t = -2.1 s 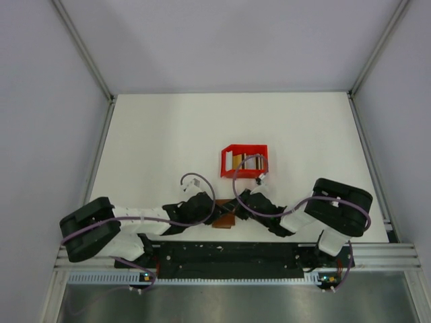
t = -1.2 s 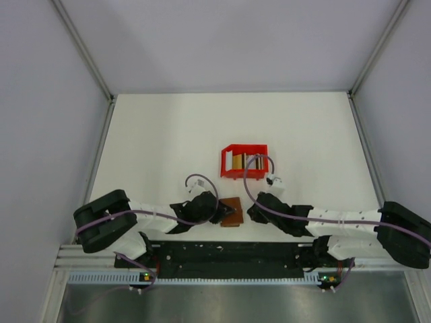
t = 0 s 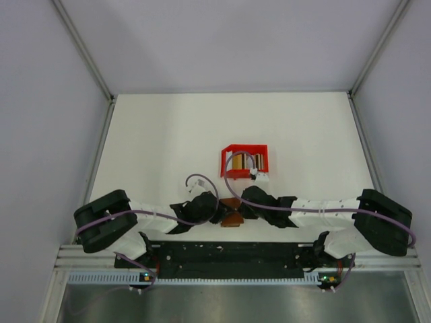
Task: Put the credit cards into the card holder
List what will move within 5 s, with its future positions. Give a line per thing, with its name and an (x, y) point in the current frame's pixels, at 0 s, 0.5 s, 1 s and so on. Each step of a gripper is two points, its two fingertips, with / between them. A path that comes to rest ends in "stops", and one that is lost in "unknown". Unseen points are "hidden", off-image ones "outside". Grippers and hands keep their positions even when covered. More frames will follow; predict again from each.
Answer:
brown leather card holder: (231, 212) (231, 212) (230, 212) (229, 212) (228, 212) (230, 211) (230, 211) (229, 211) (219, 214) (196, 217) (194, 217)
robot's left gripper: (232, 212)/(232, 212) (232, 212)/(232, 212) (232, 212)/(232, 211) (230, 211)/(230, 211) (229, 211)/(229, 211) (231, 210)/(231, 210) (231, 210)/(231, 210) (227, 211)/(231, 208) (223, 212)/(226, 209) (197, 215)/(203, 212) (179, 220)/(189, 217)
robot's right gripper: (239, 209)/(239, 209) (238, 209)/(238, 209) (238, 209)/(238, 209) (236, 208)/(236, 208) (235, 208)/(235, 208) (237, 206)/(237, 206) (237, 206)/(237, 206) (236, 206)/(236, 206) (237, 208)/(238, 208) (232, 205)/(235, 205) (227, 211)/(230, 210)

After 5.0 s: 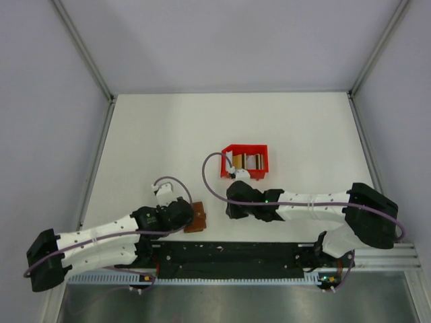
brown leather card holder: (194, 217) (196, 216) (206, 213) (212, 210) stops
robot's left gripper: (179, 220)/(189, 217) (183, 221)/(193, 218) (194, 217)/(205, 214) (202, 216)/(212, 214) (195, 211)/(205, 208) (197, 210)/(206, 207) stops
robot's right gripper: (227, 211)/(230, 210) (223, 209)/(227, 209) (228, 209)/(232, 208) (222, 205)/(227, 204) (214, 206)/(219, 204) (215, 205)/(220, 203) (213, 206)/(220, 203) (215, 204)/(219, 202) (217, 202)/(218, 201) stops

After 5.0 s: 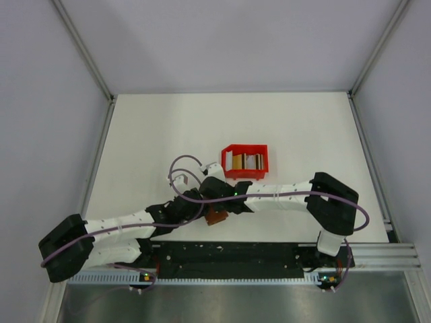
robot's left gripper: (200, 209)/(208, 206) (200, 208)/(208, 205) (200, 208)/(208, 205) (201, 208)/(209, 205) (201, 208)/(209, 205) (201, 208)/(209, 205) (201, 207)/(208, 205) (199, 208)/(207, 205) (205, 209)/(213, 208) (205, 210)/(215, 209) (208, 207)/(219, 206)
robot's right gripper: (216, 202)/(216, 202) (215, 204)/(215, 204) (216, 205)/(216, 205) (216, 207)/(216, 207) (216, 207)/(216, 207) (213, 208)/(213, 208) (211, 209)/(213, 208) (210, 207)/(214, 205) (222, 209)/(223, 208) (224, 205)/(224, 205) (225, 204)/(225, 204)

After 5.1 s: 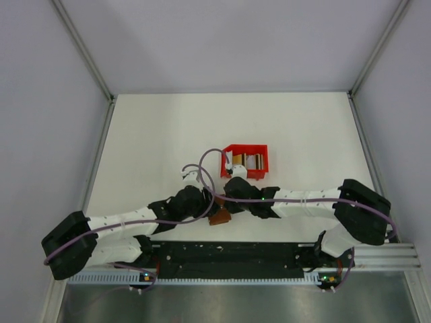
robot's left gripper: (208, 207)/(219, 206) (210, 206)/(221, 205) (209, 206)/(220, 206) (211, 204)/(221, 204) (212, 203)/(221, 202) (212, 203)/(220, 203) (212, 203)/(220, 203) (209, 202)/(224, 202) (189, 183)/(210, 179) (162, 177)/(183, 168) (152, 170)/(174, 161)
robot's right gripper: (225, 204)/(225, 204) (225, 206)/(226, 206) (225, 205)/(225, 205) (225, 205)/(225, 205) (224, 203)/(225, 203) (224, 203)/(225, 203) (224, 203)/(224, 203) (226, 200)/(228, 200) (259, 165)/(279, 168) (305, 170)/(328, 179) (308, 166)/(331, 173)

